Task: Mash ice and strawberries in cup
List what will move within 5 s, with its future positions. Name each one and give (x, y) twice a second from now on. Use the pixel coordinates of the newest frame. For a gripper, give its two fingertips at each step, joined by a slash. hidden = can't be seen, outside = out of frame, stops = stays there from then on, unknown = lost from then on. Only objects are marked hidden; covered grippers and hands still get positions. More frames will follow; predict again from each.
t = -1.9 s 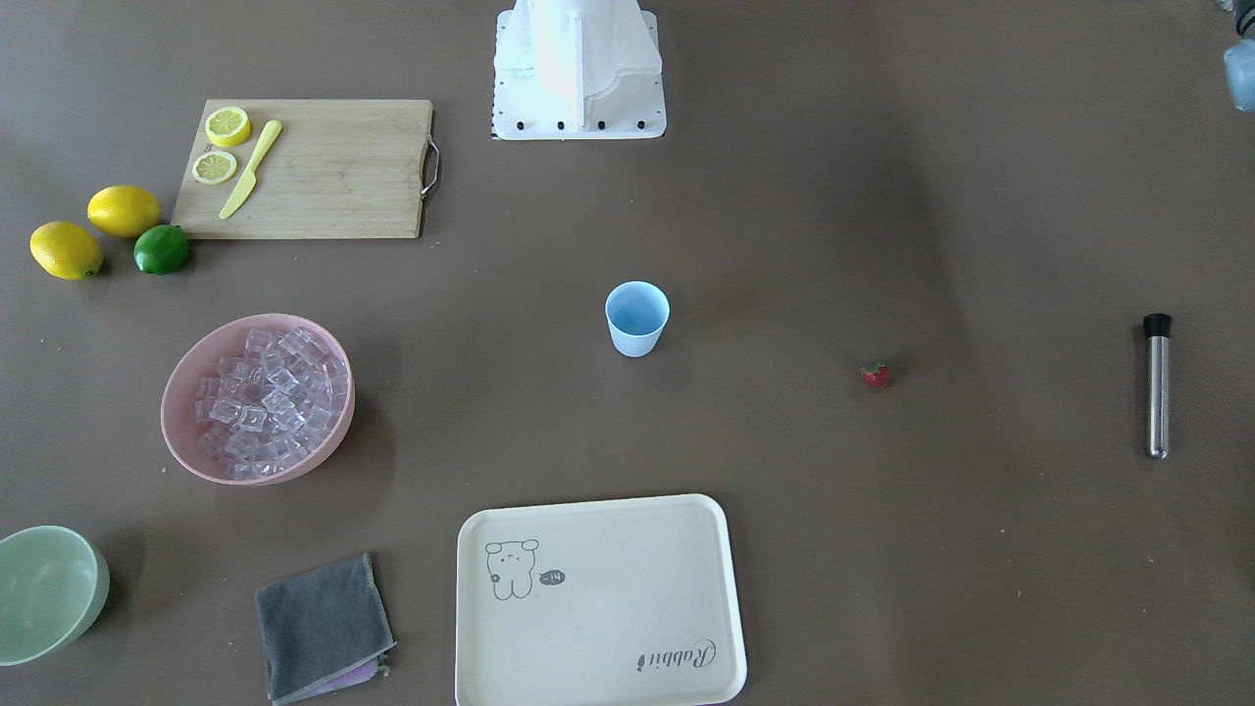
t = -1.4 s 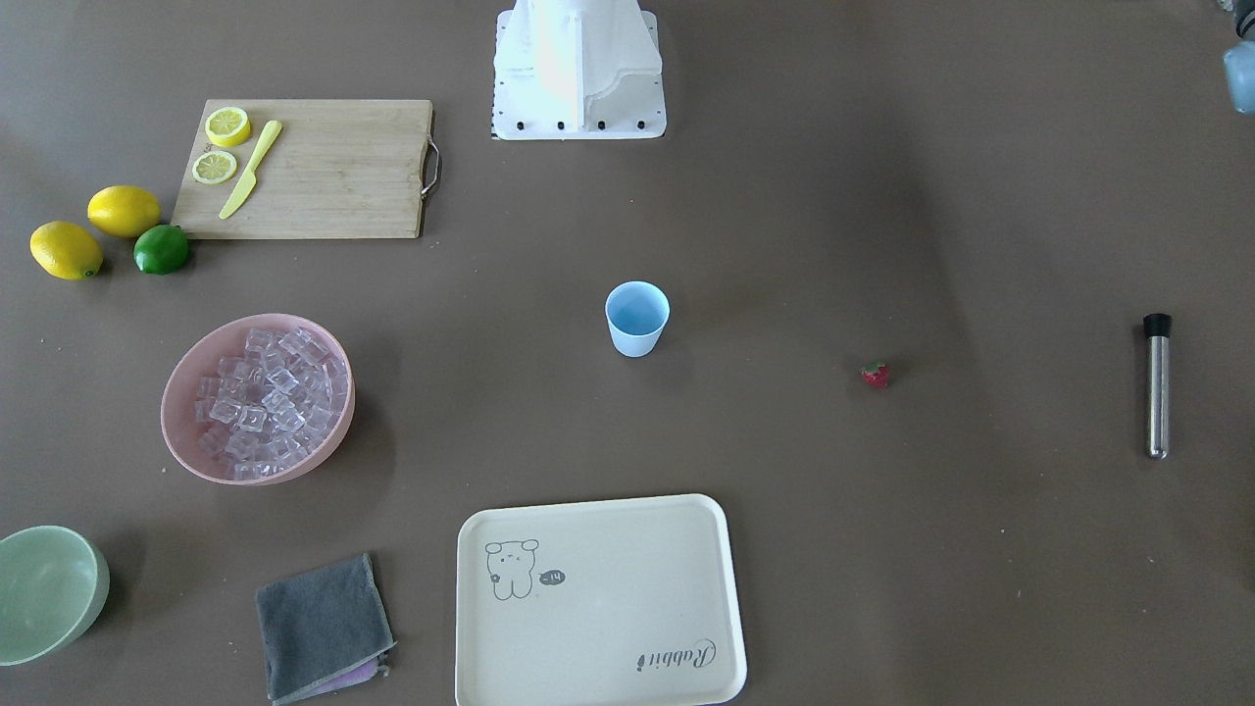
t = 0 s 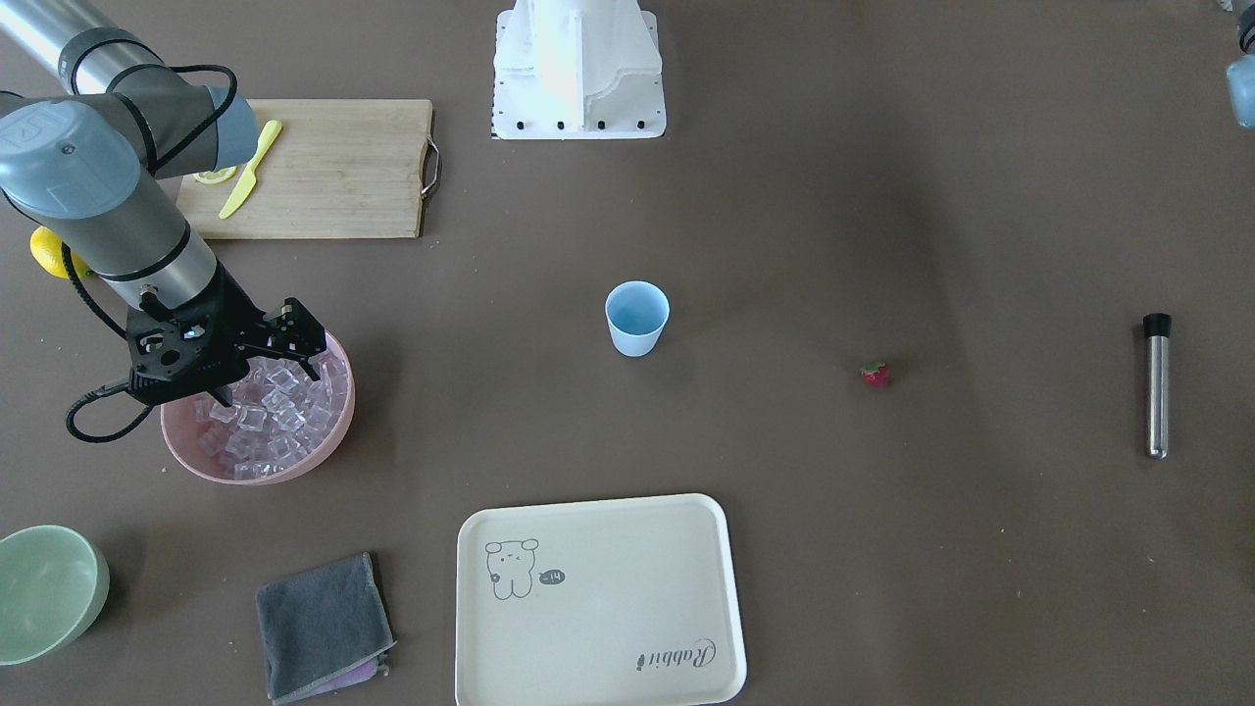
first clear ice cube: (278, 402) (278, 402) (278, 402) (279, 402) (281, 403) (283, 403) (319, 393) (432, 355) (546, 317) hidden hidden
robot's left gripper: outside outside outside outside outside outside outside outside outside outside outside/(1245, 345)
robot's right gripper: (315, 377)/(235, 401) (308, 389)/(236, 412) (303, 397)/(242, 415) (305, 398)/(255, 413) (306, 401)/(264, 413) (300, 404)/(274, 412) (307, 400)/(286, 407) (377, 362)/(355, 368) (565, 325)/(544, 329) (656, 301)/(635, 304) (651, 307)/(631, 310)

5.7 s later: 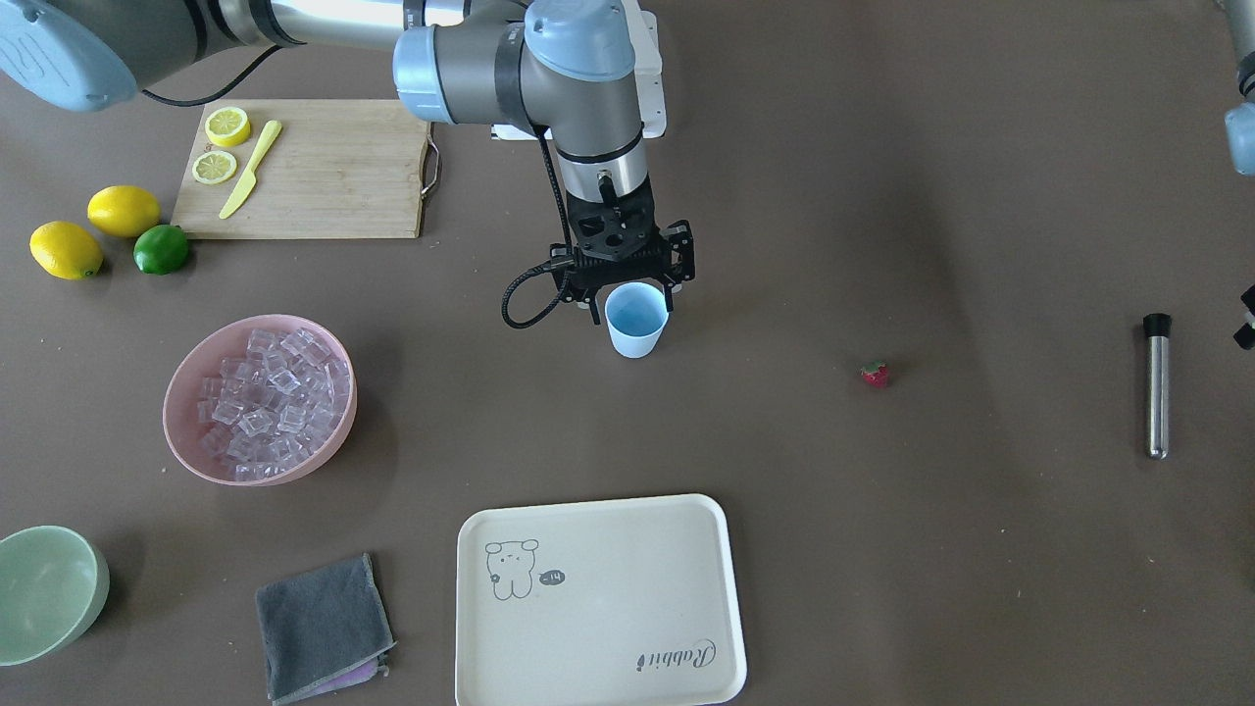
second clear ice cube: (282, 378) (282, 378) (282, 378) (282, 378) (282, 378) (283, 378) (285, 378) (292, 375) (321, 358) (349, 341) (394, 324)
robot's right gripper: (665, 309)/(600, 321) (482, 330)/(401, 363) (326, 366)/(254, 405) (280, 388)/(231, 412) (308, 381)/(261, 403) (308, 379)/(262, 402) (304, 375)/(262, 396) (312, 374)/(275, 390) (306, 372)/(289, 380) (314, 352)/(296, 360) (431, 322)/(411, 329)

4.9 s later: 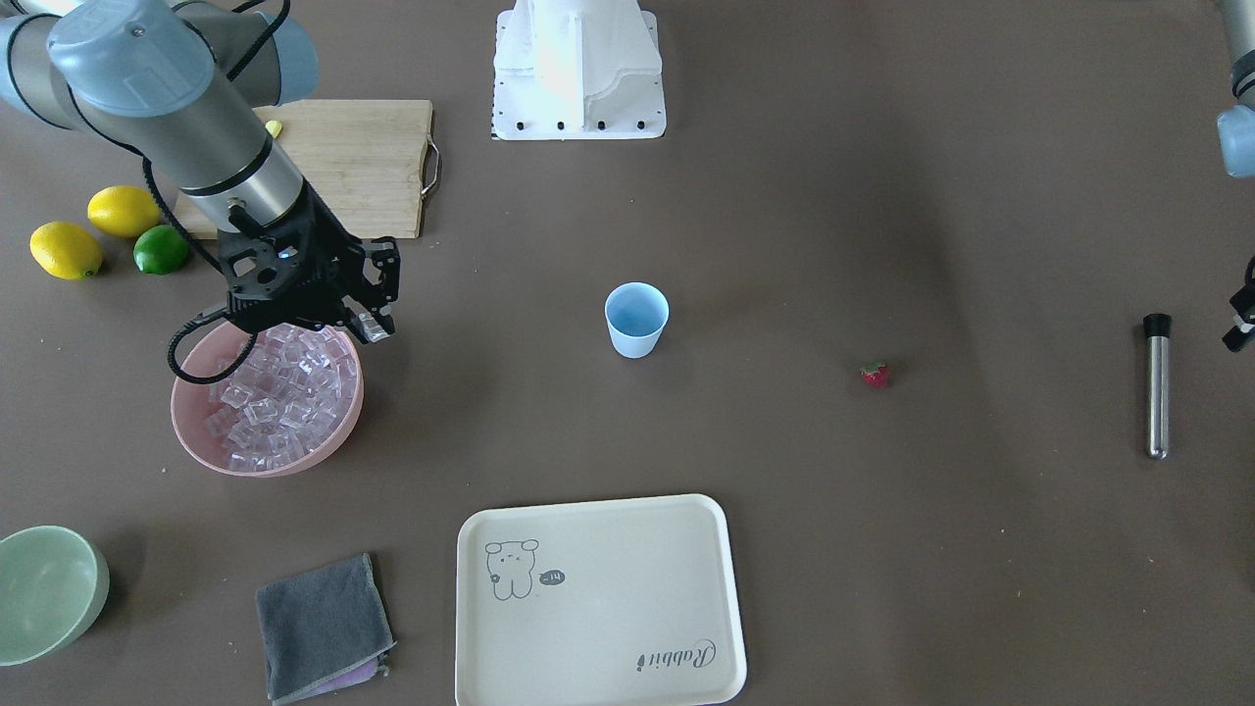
second clear ice cube: (371, 328) (471, 313) (571, 299) (643, 288) hidden hidden hidden hidden hidden hidden hidden
robot's right gripper: (388, 331)/(368, 339) (579, 301)/(560, 306) (657, 287)/(639, 290) (652, 304)/(634, 306) (668, 317)/(617, 325) (499, 313)/(415, 333) (371, 352)/(284, 373) (296, 390)/(208, 417) (268, 421)/(190, 449) (288, 405)/(215, 432) (293, 396)/(226, 421)

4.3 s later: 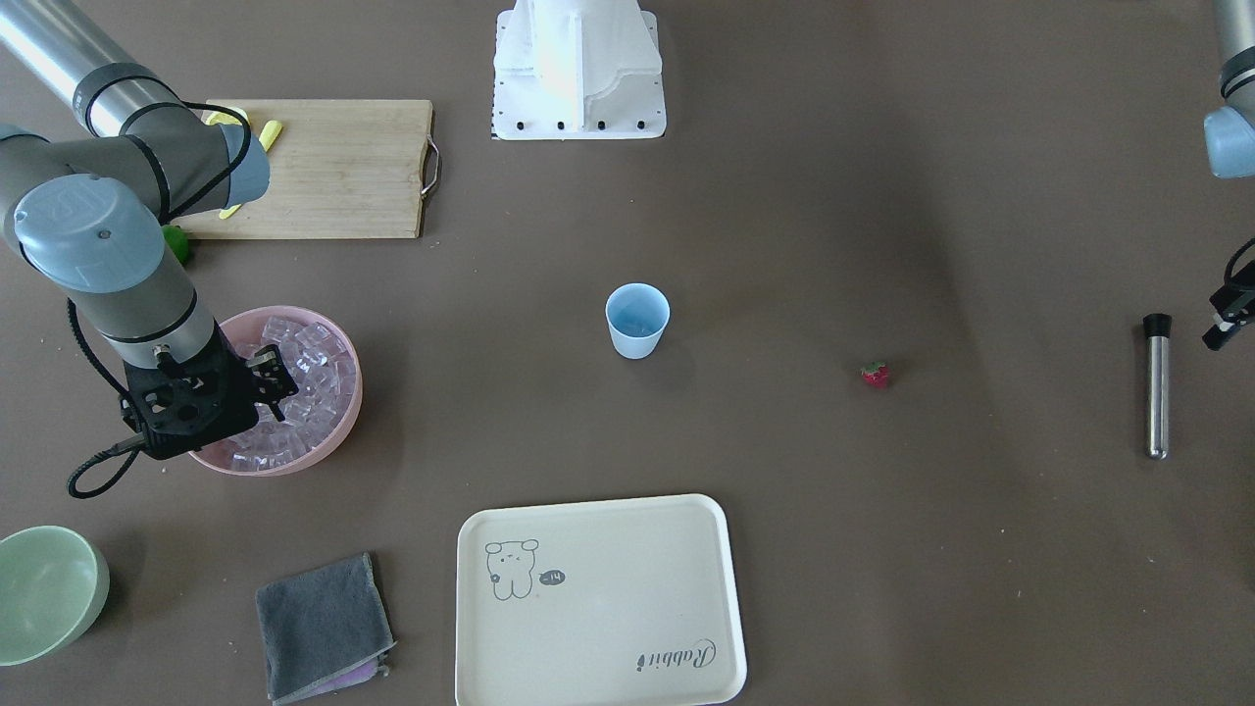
third clear ice cube: (261, 410) (261, 409) (262, 409) (263, 408) (265, 406) (267, 404) (321, 386) (492, 333) (641, 288) (639, 301) (637, 314)
robot's left gripper: outside/(1211, 347) outside/(1212, 350) outside/(1214, 355) outside/(1209, 356) outside/(1202, 357) outside/(1202, 357) outside/(1201, 357) outside/(1204, 362) outside/(1193, 367) outside/(1191, 367) (1253, 386)/(1177, 372)
robot's right gripper: (281, 414)/(205, 441) (295, 396)/(224, 423) (291, 398)/(234, 420) (288, 397)/(239, 416) (277, 402)/(254, 411) (279, 400)/(256, 409) (298, 347)/(274, 357) (517, 294)/(494, 301) (656, 283)/(635, 289) (661, 298)/(641, 303) (660, 300)/(626, 310)

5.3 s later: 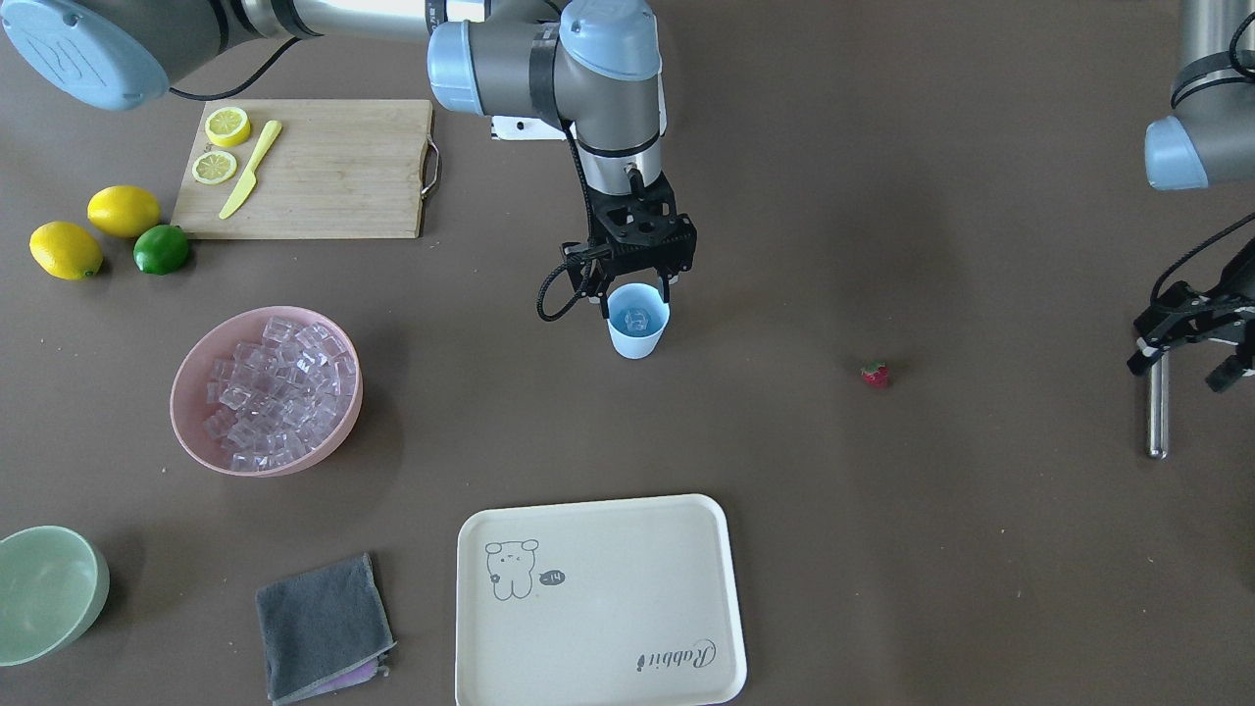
red strawberry: (875, 375) (875, 375) (875, 375) (875, 375) (874, 374) (873, 373) (871, 371) (788, 340) (711, 317) (648, 302) (636, 316)
robot's left gripper: (1185, 389)/(1110, 373) (986, 385)/(916, 370) (907, 370)/(843, 359) (912, 374)/(847, 366) (919, 377)/(854, 371) (907, 379)/(859, 375) (882, 376)/(859, 373) (787, 342)/(763, 339) (672, 318)/(647, 315) (648, 306)/(624, 304) (654, 308)/(628, 306)
robot's right gripper: (657, 300)/(593, 317) (435, 302)/(350, 332) (84, 281)/outside outside outside outside outside outside outside stops

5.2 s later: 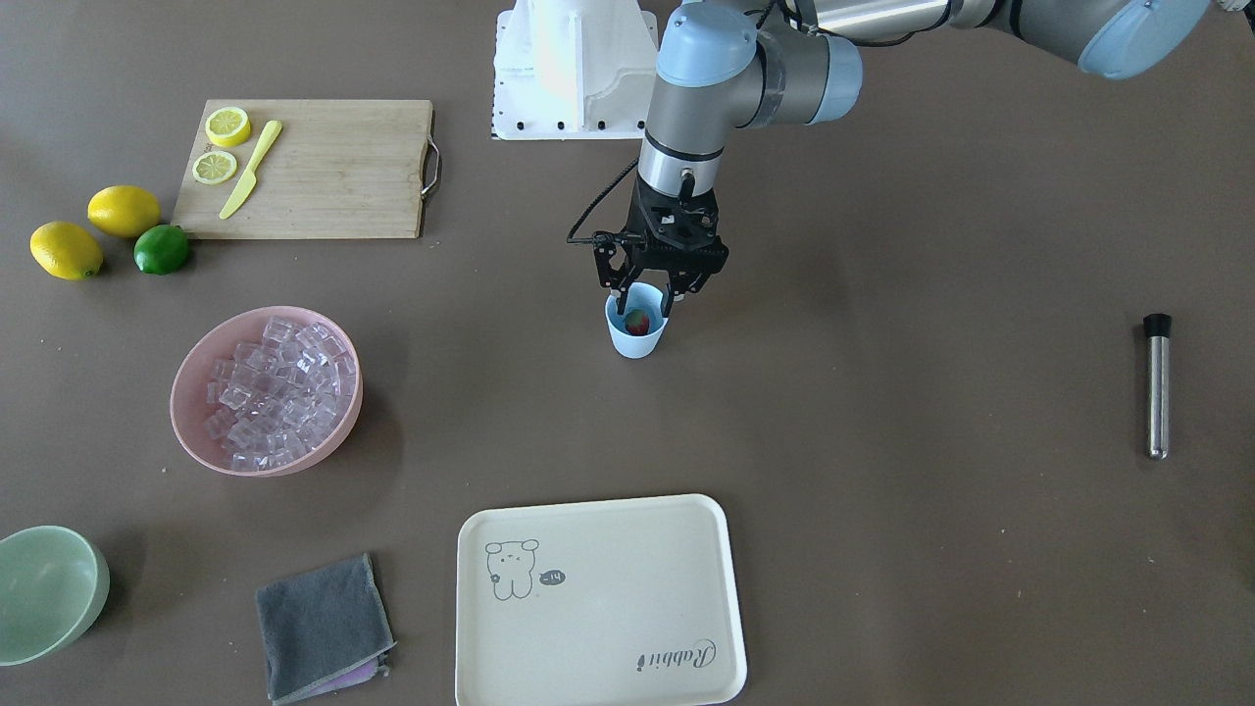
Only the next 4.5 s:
robot's left gripper: (668, 312)/(626, 310) (786, 327)/(709, 332) (1059, 386)/(973, 384) (1211, 422)/(1126, 411) (1228, 416)/(1151, 403) (1209, 406)/(1138, 390) (1202, 400)/(1134, 383) (1195, 399)/(1138, 385) (1183, 398)/(1132, 384) (1162, 397)/(1142, 391)

